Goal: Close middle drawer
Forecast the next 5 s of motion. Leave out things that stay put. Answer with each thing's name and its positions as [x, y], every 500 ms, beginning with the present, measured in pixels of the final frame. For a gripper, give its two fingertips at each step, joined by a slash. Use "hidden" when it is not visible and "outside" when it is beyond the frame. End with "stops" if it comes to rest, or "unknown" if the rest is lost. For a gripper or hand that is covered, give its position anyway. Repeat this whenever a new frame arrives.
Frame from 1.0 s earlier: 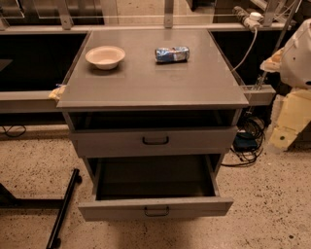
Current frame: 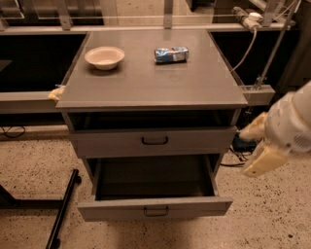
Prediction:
robot gripper: [240, 135]/[243, 173] [223, 183]/[226, 194] [212, 206]/[214, 211] [216, 218]/[218, 223] [220, 230]/[222, 235] [217, 228]/[219, 236] [215, 227]/[216, 236] [210, 223]/[210, 232] [200, 214]/[201, 219] [198, 206]/[199, 210] [199, 198]/[199, 203]

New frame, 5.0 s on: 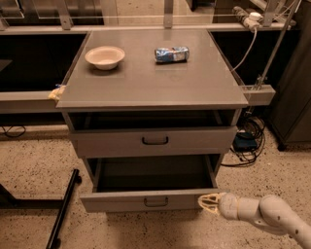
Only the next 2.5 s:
gray drawer with black handle: [155, 184] [155, 179] [155, 176] [154, 171] stops
robot gripper: [199, 198]/[199, 203] [201, 190]/[201, 194] [203, 182]/[203, 186] [201, 174]/[202, 178] [201, 174]/[202, 178] [202, 178]/[202, 182]

